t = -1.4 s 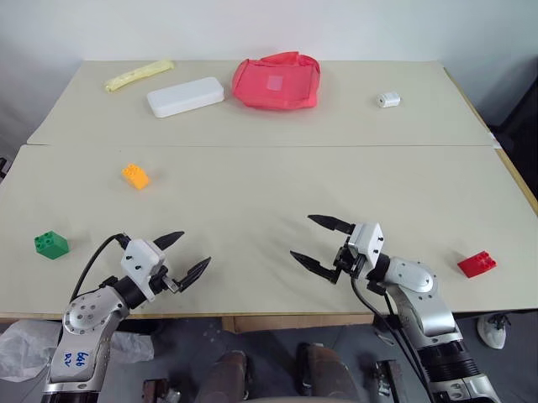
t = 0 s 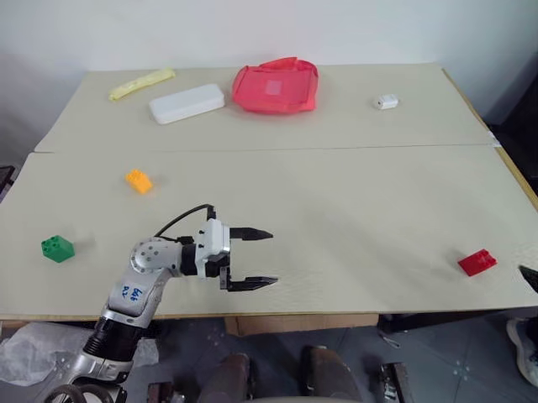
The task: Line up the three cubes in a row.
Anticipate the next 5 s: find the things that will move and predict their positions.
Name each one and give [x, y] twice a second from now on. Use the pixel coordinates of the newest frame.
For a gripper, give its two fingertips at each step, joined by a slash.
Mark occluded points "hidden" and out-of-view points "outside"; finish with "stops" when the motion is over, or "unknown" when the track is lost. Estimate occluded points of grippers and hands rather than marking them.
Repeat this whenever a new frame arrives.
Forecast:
red toy block: [477, 263] [490, 270] [457, 248] [334, 217] [302, 232] [301, 232] [299, 232] [300, 232] [298, 232] stops
green toy block: [58, 249] [66, 242] [60, 246] [52, 250] [61, 240] [58, 242] [59, 241] [62, 240] [97, 236] [158, 230] [219, 223]
orange toy block: [139, 181] [148, 177] [141, 179] [134, 179] [146, 173] [143, 174] [143, 174] [146, 174] [142, 175] [140, 176] [138, 177]
left gripper: [274, 236]/[279, 280] [269, 239]/[276, 282] [258, 238]/[268, 280] [221, 242]/[238, 277] [198, 246]/[221, 278] [177, 245]/[206, 272] [49, 296]/[94, 290] [13, 299]/[57, 277] [65, 260]/[101, 246] [142, 237]/[163, 238] [219, 214]/[225, 229]
right gripper: [536, 243]/[518, 265] [504, 252]/[473, 267] [460, 243]/[447, 256] [337, 206]/[330, 228] [305, 217]/[304, 241] [307, 208]/[308, 242] [311, 225]/[309, 269] [304, 222]/[299, 270] [307, 223]/[301, 270] [324, 223]/[314, 268] [342, 224]/[328, 266]

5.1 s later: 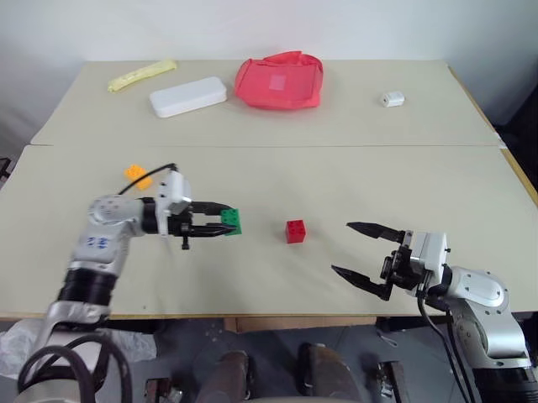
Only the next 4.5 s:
green toy block: [231, 222] [241, 227] [244, 230] [251, 229] [250, 230] stops
orange toy block: [138, 177] [136, 177] [136, 176] [146, 173] [143, 173] [140, 176] [143, 178] [167, 193] [185, 210] [203, 227]
left gripper: [235, 209]/[238, 228] [232, 205]/[236, 230] [220, 196]/[224, 228] [71, 263]/[108, 265] [73, 193]/[112, 197] [109, 168]/[137, 174] [139, 173]/[152, 180] [157, 181]/[169, 196] [170, 189]/[179, 215] [182, 198]/[189, 233]
right gripper: [346, 224]/[330, 265] [344, 224]/[327, 266] [340, 222]/[323, 265] [309, 207]/[294, 254] [311, 202]/[294, 246] [322, 206]/[302, 247] [330, 209]/[306, 248] [335, 216]/[314, 256] [342, 222]/[324, 264] [348, 228]/[334, 273]

